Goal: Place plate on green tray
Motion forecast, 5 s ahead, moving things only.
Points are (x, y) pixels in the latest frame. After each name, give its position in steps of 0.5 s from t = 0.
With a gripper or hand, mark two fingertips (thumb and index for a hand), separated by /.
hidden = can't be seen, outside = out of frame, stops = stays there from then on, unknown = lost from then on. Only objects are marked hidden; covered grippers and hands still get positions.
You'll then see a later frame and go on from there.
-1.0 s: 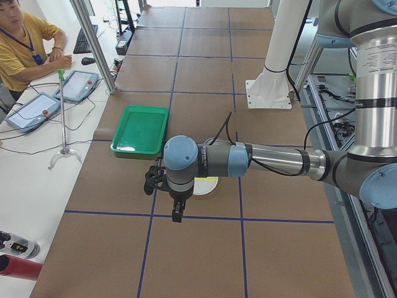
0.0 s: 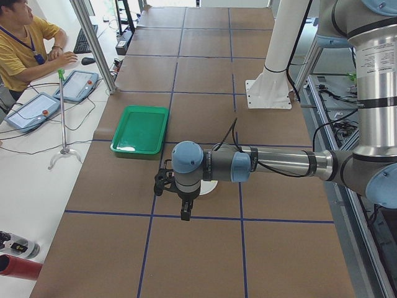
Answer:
white plate with yellow utensil: (200, 179) (200, 179) (200, 179) (200, 179) (200, 179) (199, 178) (198, 176) (196, 172) (178, 150) (162, 135) (150, 130)
robot gripper: (185, 220)/(186, 215) (189, 214)/(190, 210) (194, 208)/(194, 204) (198, 204)/(198, 200) (200, 203)/(199, 198) (200, 201)/(200, 196) (200, 199)/(200, 194) (199, 195)/(199, 191) (181, 171)/(180, 167) (165, 154)/(164, 150) (153, 148)/(152, 144)

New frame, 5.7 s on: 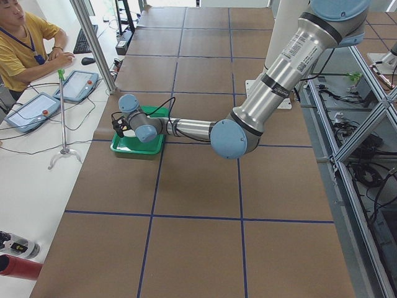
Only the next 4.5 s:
white plate with yellow utensil: (133, 124) (138, 127) (141, 129) stops
robot gripper: (136, 139)/(135, 136) (141, 142)/(140, 139) (141, 158)/(141, 153) (133, 197)/(134, 192) (125, 236)/(127, 231) (137, 242)/(138, 237) (152, 242)/(153, 237) (164, 238)/(166, 233) (172, 228)/(173, 223) (179, 218)/(181, 213)
human hand with wristwatch on the left: (49, 58)/(51, 61) (49, 58)/(51, 61) (49, 58)/(51, 61) (48, 57)/(50, 61) (48, 57)/(50, 61) (44, 57)/(47, 61) (40, 56)/(43, 61) (39, 56)/(42, 61) (45, 55)/(48, 61) (50, 55)/(53, 60)
human hand on the right: (69, 53)/(74, 56) (69, 53)/(74, 56) (69, 53)/(74, 56) (68, 52)/(74, 56) (68, 52)/(74, 55) (63, 52)/(70, 55) (58, 53)/(65, 54) (53, 56)/(60, 56) (49, 65)/(56, 63) (45, 74)/(52, 69)

